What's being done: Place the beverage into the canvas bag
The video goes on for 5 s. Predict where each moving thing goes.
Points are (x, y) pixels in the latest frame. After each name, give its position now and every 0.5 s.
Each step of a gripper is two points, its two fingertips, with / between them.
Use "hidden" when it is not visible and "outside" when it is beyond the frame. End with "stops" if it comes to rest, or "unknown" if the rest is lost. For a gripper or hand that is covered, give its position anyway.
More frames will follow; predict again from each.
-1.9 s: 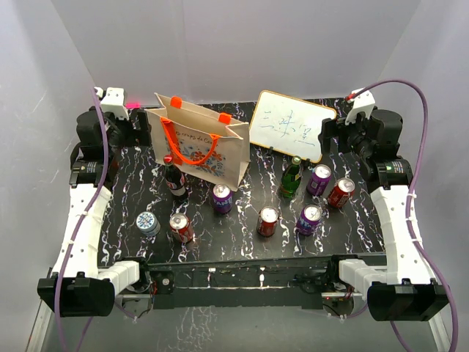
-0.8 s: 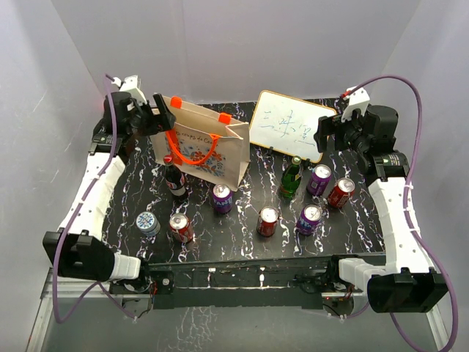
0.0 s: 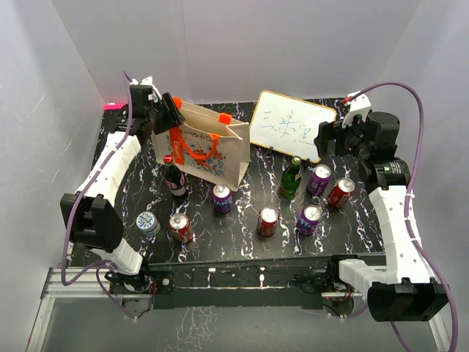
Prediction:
canvas bag with orange handles: (201, 142) (219, 151) (238, 160) (246, 162) stops
robot's left gripper: (173, 124)/(185, 119) (202, 128)/(203, 128) (224, 132)/(226, 132) (231, 136)/(232, 137) (221, 143)/(222, 143) (213, 144)/(215, 145) (214, 147)/(215, 147) (217, 146)/(218, 147) (219, 144)/(220, 144) stops
robot's right gripper: (316, 139)/(345, 131) (296, 140)/(319, 128) (255, 145)/(274, 128) (259, 138)/(263, 136) (278, 132)/(280, 131) (286, 130)/(288, 129) (282, 133)/(287, 129) (273, 142)/(294, 126) (285, 154)/(305, 134) (303, 201)/(319, 181) (305, 225)/(318, 204)

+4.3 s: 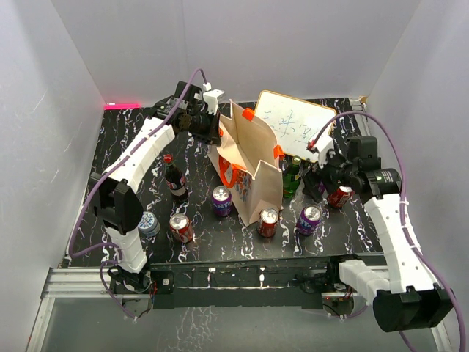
canvas bag with orange handles: (248, 161) (248, 161) (248, 161) (248, 161) (248, 161) (249, 161) (251, 162) (253, 165) (254, 168) stops
purple soda can: (309, 220) (309, 220) (309, 220) (309, 220) (309, 219) (305, 184) (283, 146) (259, 137) (249, 138) (249, 144) (249, 148)
robot's left gripper: (220, 144)/(221, 144) (221, 144)/(222, 144) (220, 144)/(221, 145) (219, 145)/(220, 145) (219, 145)/(220, 146) (222, 144)/(223, 145) (228, 145)/(228, 145) (229, 145)/(230, 145) (231, 154)/(231, 154) (229, 154)/(230, 154) (224, 155)/(224, 155)
robot's right gripper: (303, 190)/(321, 171) (303, 221)/(317, 200) (306, 225)/(319, 205) (306, 224)/(317, 205) (306, 222)/(315, 207) (304, 193)/(315, 175) (290, 149)/(302, 128) (250, 139)/(259, 121) (247, 141)/(257, 126) (248, 147)/(260, 134) (248, 151)/(260, 138)

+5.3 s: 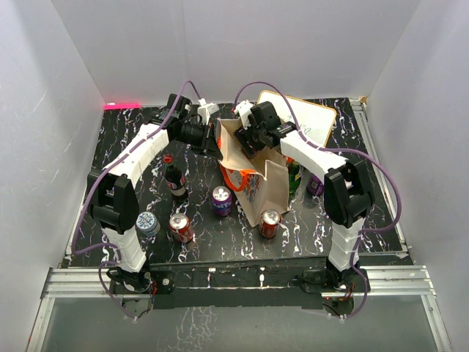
robot's left gripper: (222, 158)/(223, 158) (222, 161)/(222, 161) (222, 161)/(222, 161) (222, 160)/(223, 161) (222, 160)/(223, 160) (222, 159)/(223, 159) (225, 146)/(228, 145) (225, 134)/(236, 134) (214, 145)/(222, 151) (204, 132)/(217, 131) (213, 116)/(225, 112)
robot's right gripper: (247, 148)/(260, 137) (243, 144)/(257, 134) (242, 142)/(256, 132) (241, 143)/(257, 131) (241, 143)/(258, 130) (241, 146)/(258, 133) (251, 130)/(269, 112) (271, 137)/(292, 116) (282, 145)/(303, 125) (315, 142)/(340, 131) (314, 163)/(336, 150)

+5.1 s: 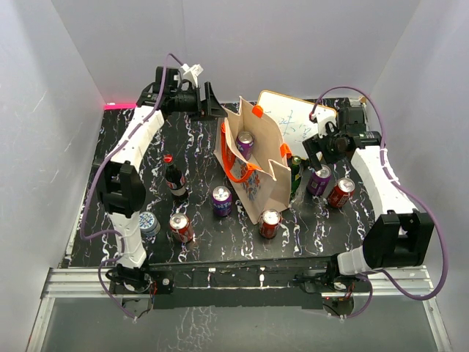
purple soda can: (319, 180) (319, 180) (319, 179) (319, 178) (319, 176) (293, 146) (265, 112) (249, 131) (242, 144) (239, 149) (237, 152)
robot's left gripper: (216, 118)/(228, 115) (225, 129)/(233, 129) (231, 133)/(233, 133) (231, 133)/(233, 133) (230, 133)/(232, 133) (228, 133)/(230, 133) (228, 134)/(230, 134) (225, 134)/(227, 135) (222, 142)/(224, 142) (219, 143)/(221, 143) (218, 142)/(220, 142)
robot's right gripper: (312, 164)/(333, 152) (310, 173)/(331, 162) (312, 179)/(332, 168) (313, 180)/(330, 173) (313, 176)/(330, 169) (317, 120)/(336, 112) (266, 107)/(283, 95) (245, 131)/(259, 119) (240, 146)/(251, 133) (235, 148)/(246, 135) (234, 151)/(246, 139)

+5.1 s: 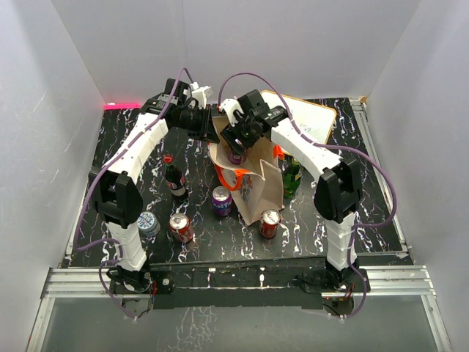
canvas bag with orange handles: (248, 164) (247, 163) (247, 160) (246, 155) (246, 153) stops
purple soda can: (237, 152) (237, 153) (233, 151) (228, 149) (225, 148) (223, 147) (222, 146) (221, 146) (222, 146) (225, 148) (228, 149)
robot's right gripper: (234, 152)/(246, 139) (231, 152)/(244, 141) (227, 146)/(241, 138) (223, 144)/(238, 136) (220, 144)/(234, 136) (217, 144)/(230, 135) (215, 143)/(227, 133) (215, 143)/(227, 133) (215, 144)/(228, 132) (214, 144)/(227, 132) (227, 147)/(239, 134)

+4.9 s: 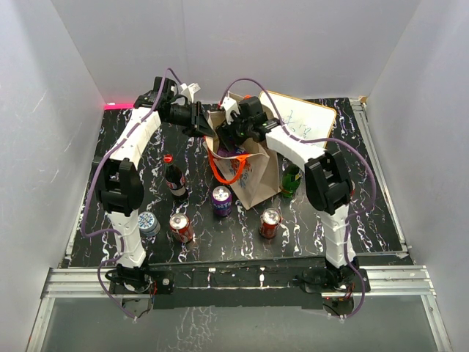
purple soda can: (236, 143) (234, 138) stops
purple soda can: (227, 149) (229, 149) (230, 149) (230, 147) (231, 145) (234, 140) (236, 138) (236, 140) (238, 142) stops
robot's left gripper: (214, 137)/(216, 136) (215, 134)/(217, 133) (215, 133)/(217, 132) (214, 133)/(217, 132) (214, 130)/(217, 129) (212, 129)/(218, 127) (210, 127)/(219, 125) (211, 127)/(218, 125) (213, 129)/(217, 128) (213, 134)/(217, 133) (213, 134)/(216, 133)
robot's right gripper: (221, 146)/(233, 133) (240, 155)/(252, 143) (238, 167)/(249, 155) (239, 165)/(246, 158) (237, 153)/(244, 145) (235, 137)/(243, 128) (237, 131)/(246, 122) (233, 141)/(242, 133) (235, 138)/(245, 130) stops

